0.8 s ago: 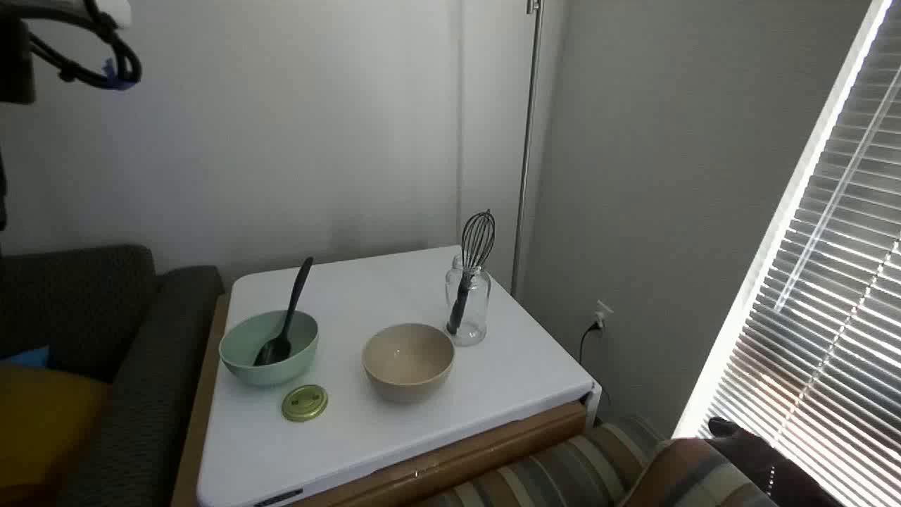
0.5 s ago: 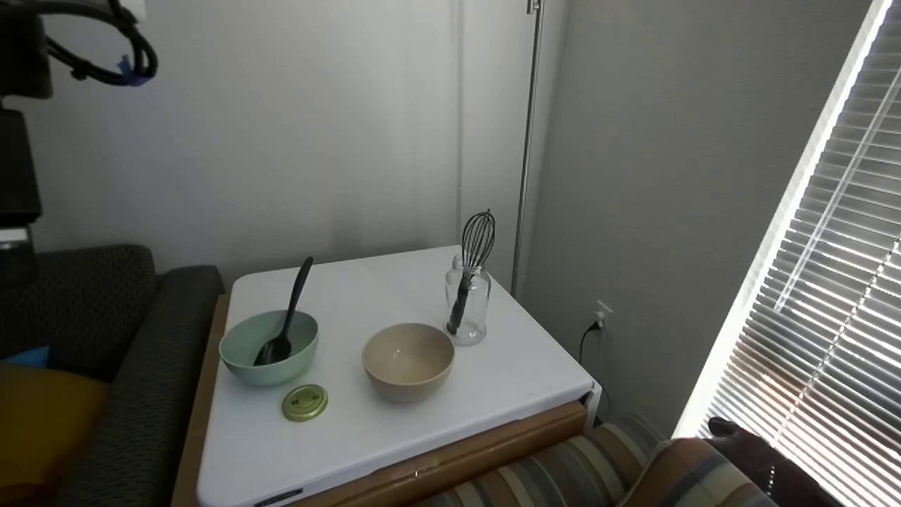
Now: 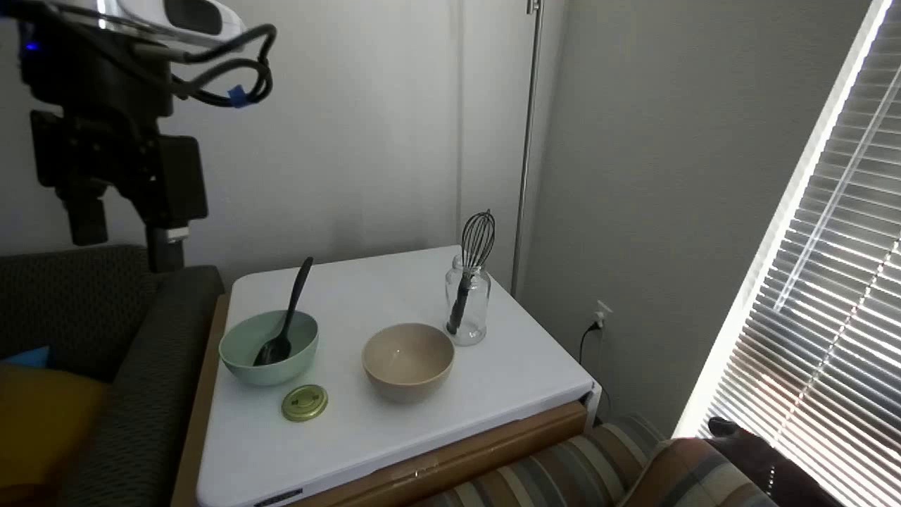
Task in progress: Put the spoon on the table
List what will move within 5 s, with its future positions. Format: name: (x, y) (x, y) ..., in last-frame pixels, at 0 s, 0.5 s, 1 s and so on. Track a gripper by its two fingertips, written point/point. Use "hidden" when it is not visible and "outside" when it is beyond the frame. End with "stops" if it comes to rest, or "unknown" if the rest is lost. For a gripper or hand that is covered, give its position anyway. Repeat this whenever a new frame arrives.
black spoon: (284, 320) (284, 320) (284, 320) (284, 320) (284, 320) (284, 320) (284, 320) (284, 320) (285, 317) (282, 299) (284, 266)
gripper: (170, 264)/(99, 241) (250, 286)/(177, 264) (262, 290)/(193, 268) (312, 277)/(250, 268) (333, 289)/(281, 282) (333, 276)/(286, 270) (330, 281)/(288, 275) (309, 290)/(291, 287) (301, 283)/(297, 283) (301, 260)/(297, 260) (294, 219)/(290, 217)

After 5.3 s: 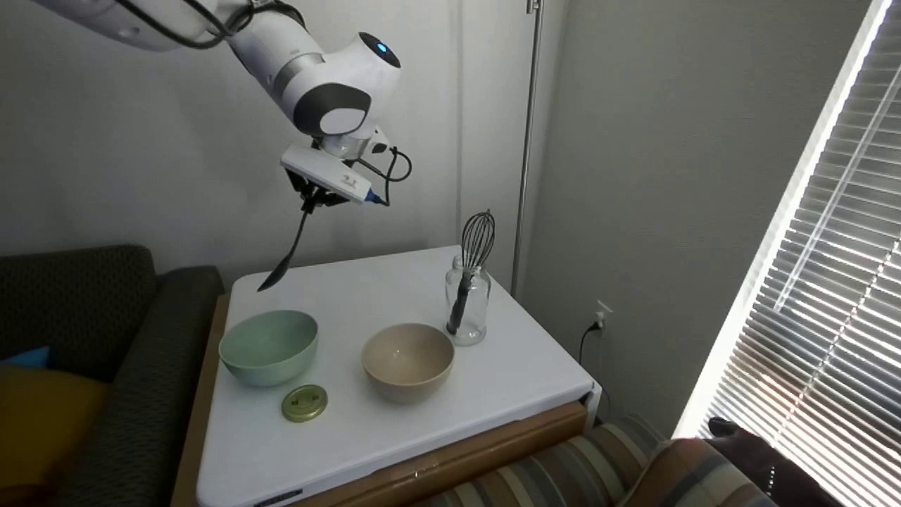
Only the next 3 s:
black spoon: (289, 249) (283, 268) (282, 280) (279, 292) stops
gripper: (311, 211)/(308, 209) (316, 239)/(313, 237) (316, 248)/(313, 246) (328, 251)/(311, 237) (340, 236)/(305, 214) (338, 202)/(296, 189) unknown

